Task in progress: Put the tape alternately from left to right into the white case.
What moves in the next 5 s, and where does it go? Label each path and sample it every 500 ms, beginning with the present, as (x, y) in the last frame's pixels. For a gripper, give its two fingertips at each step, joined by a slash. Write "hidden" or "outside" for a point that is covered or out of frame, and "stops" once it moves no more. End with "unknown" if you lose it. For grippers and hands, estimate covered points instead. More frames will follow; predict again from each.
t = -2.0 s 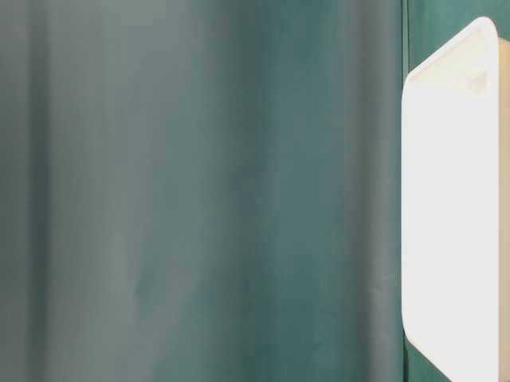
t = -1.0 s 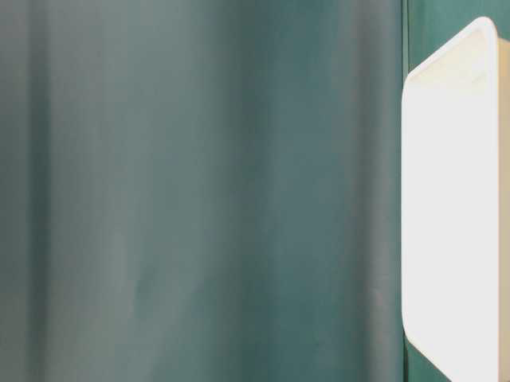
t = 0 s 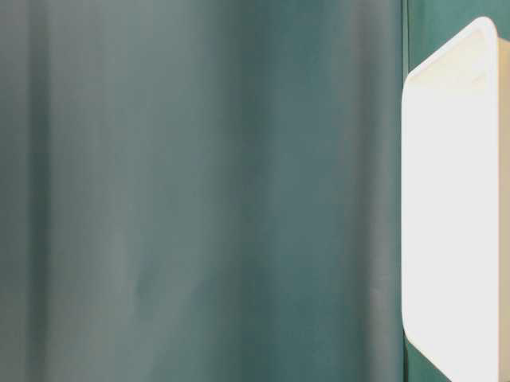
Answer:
blue tape roll: hidden hidden hidden hidden (476, 59) (453, 144) (443, 181) (447, 198) (461, 206) (475, 214) (475, 214)
right gripper: outside outside outside outside (449, 78)/(468, 58) (431, 155)/(441, 149) (430, 185)/(436, 185) (431, 197)/(437, 199) (431, 197)/(441, 200) (432, 197)/(445, 201) (412, 187)/(436, 188)

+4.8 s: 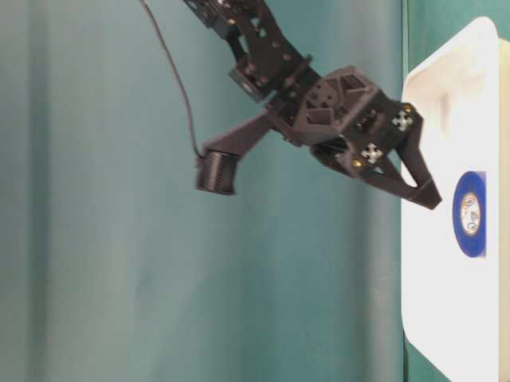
right gripper: (421, 197)/(438, 205) (399, 170)/(432, 163) (399, 128)/(441, 104) (406, 105)/(450, 73) (406, 104)/(451, 72) (412, 104)/(457, 72) (425, 101)/(472, 70) (426, 100)/(474, 68) (430, 96)/(479, 63) (434, 92)/(484, 58) (434, 92)/(484, 58)
left gripper: outside outside outside outside outside outside (508, 365)/(508, 380) (508, 347)/(508, 380) outside outside outside

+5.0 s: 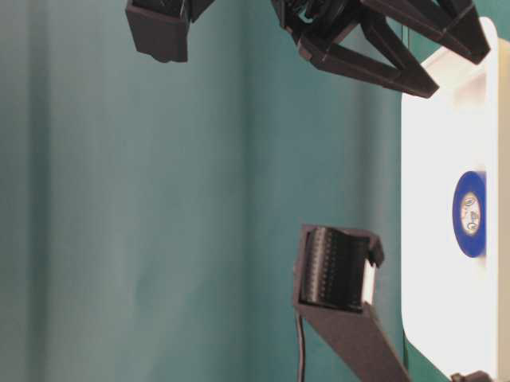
white tape roll: hidden hidden hidden hidden hidden hidden hidden (492, 337) (442, 314) (439, 305) (448, 306)
left gripper: outside outside outside outside outside outside outside (470, 337)/(488, 345) (425, 312)/(434, 316) (425, 303)/(431, 306) (434, 304)/(439, 308)

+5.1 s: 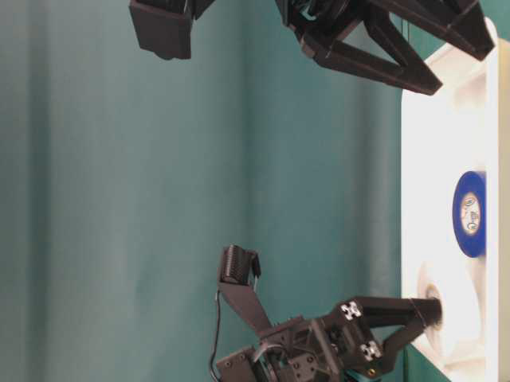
white tape roll: (449, 306) (475, 302) stops
right gripper: (438, 89)/(488, 54) (435, 93)/(484, 58) (435, 93)/(484, 58) (436, 93)/(484, 59) (438, 90)/(486, 57) (442, 88)/(491, 52) (470, 69)/(507, 28) (505, 69)/(508, 27) (508, 85)/(508, 47) (508, 95)/(508, 60) (508, 90)/(508, 67)
left gripper: (435, 305)/(441, 308) (443, 314)/(461, 318) (421, 315)/(443, 317) (409, 346)/(433, 358) (393, 364)/(414, 380) (389, 364)/(409, 380) (391, 365)/(411, 380) (393, 366)/(413, 380) (397, 369)/(417, 380) (401, 373)/(420, 380) (402, 373)/(422, 380)

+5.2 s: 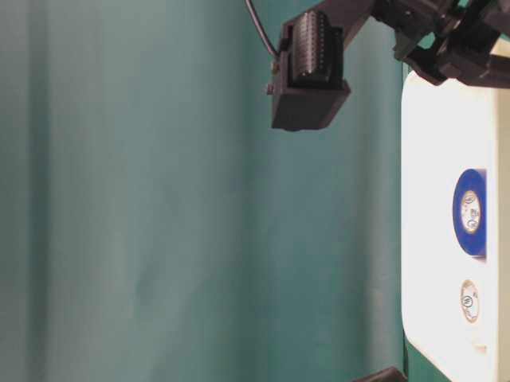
green tape roll: hidden hidden (475, 95) (457, 104) (426, 119) (421, 124) (437, 125) (453, 125) stops
right gripper: (508, 88)/(508, 72) (508, 105)/(508, 86) (467, 110)/(477, 99) (435, 116)/(447, 111) (411, 123)/(419, 122) (407, 126)/(414, 126) (404, 128)/(413, 129) (401, 129)/(413, 131) (382, 109)/(413, 108) (397, 81)/(435, 60) (401, 61)/(441, 29)

